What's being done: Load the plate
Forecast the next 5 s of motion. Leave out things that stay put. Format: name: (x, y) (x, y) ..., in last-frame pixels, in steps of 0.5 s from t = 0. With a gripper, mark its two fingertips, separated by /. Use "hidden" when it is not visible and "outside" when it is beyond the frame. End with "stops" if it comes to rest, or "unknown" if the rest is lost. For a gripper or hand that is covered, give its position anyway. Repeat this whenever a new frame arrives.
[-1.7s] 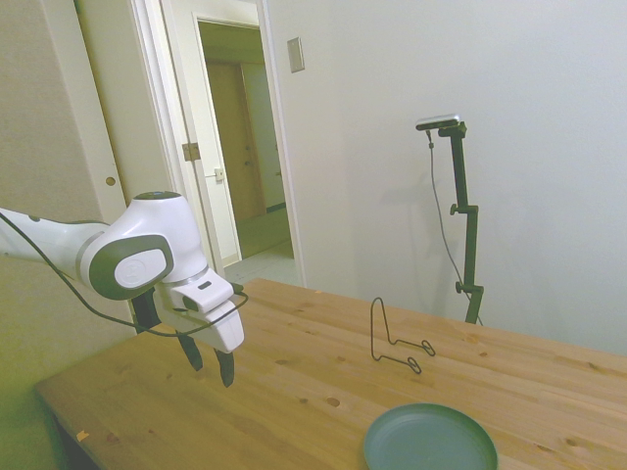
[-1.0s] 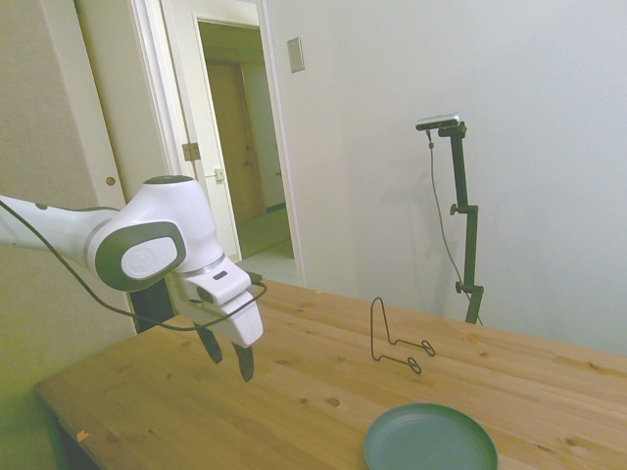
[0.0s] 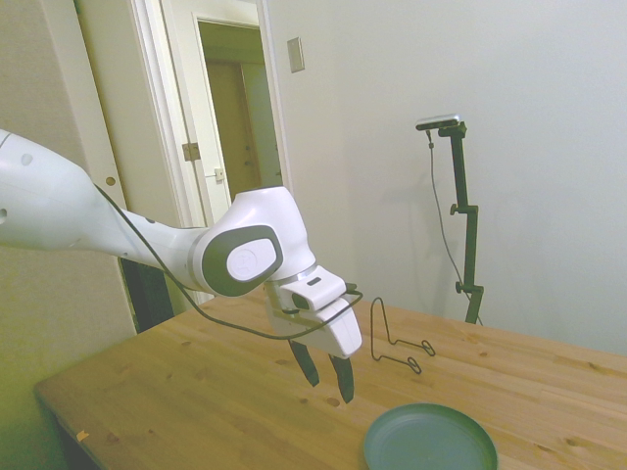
gripper: (346, 393)/(316, 378) (360, 405)/(330, 389) (383, 412)/(351, 397) (379, 422)/(350, 407) (384, 424)/(355, 410) (388, 425)/(360, 411) (391, 425)/(363, 411) (391, 427)/(371, 416) (391, 427)/(382, 422) (391, 423)/(390, 423) (392, 421)/(391, 420)

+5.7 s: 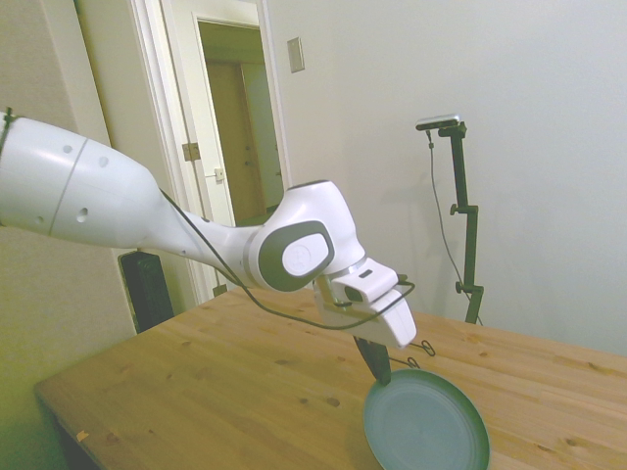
teal plate: (426, 427) (412, 367) (400, 330) (392, 315) (387, 307) (383, 307) (384, 299) (383, 292) (384, 292) (381, 296) (383, 300)
gripper: (383, 374)/(383, 374) (367, 312)/(367, 312) (357, 288)/(357, 288) (350, 272)/(350, 272) (349, 268)/(349, 268) (356, 268)/(356, 268) (359, 265)/(359, 265) stops

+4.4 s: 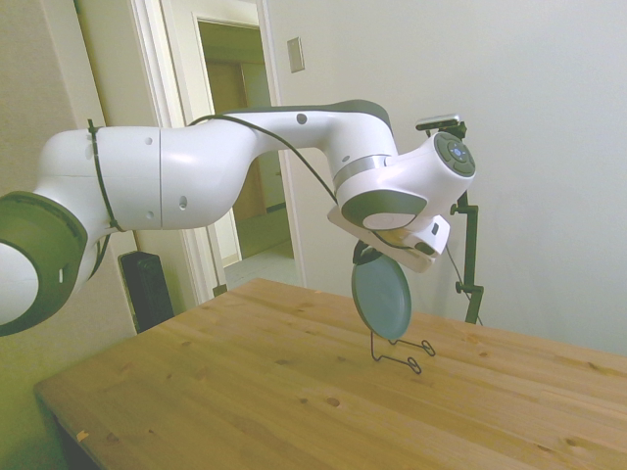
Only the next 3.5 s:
teal plate: (381, 295) (383, 299) (385, 304) (387, 308) (391, 312) (393, 315) (393, 316) (396, 320)
gripper: (357, 260)/(357, 260) (358, 261)/(358, 261) (363, 268)/(363, 268) (365, 275)/(365, 275) (369, 278)/(369, 278) (372, 280)/(372, 280) stops

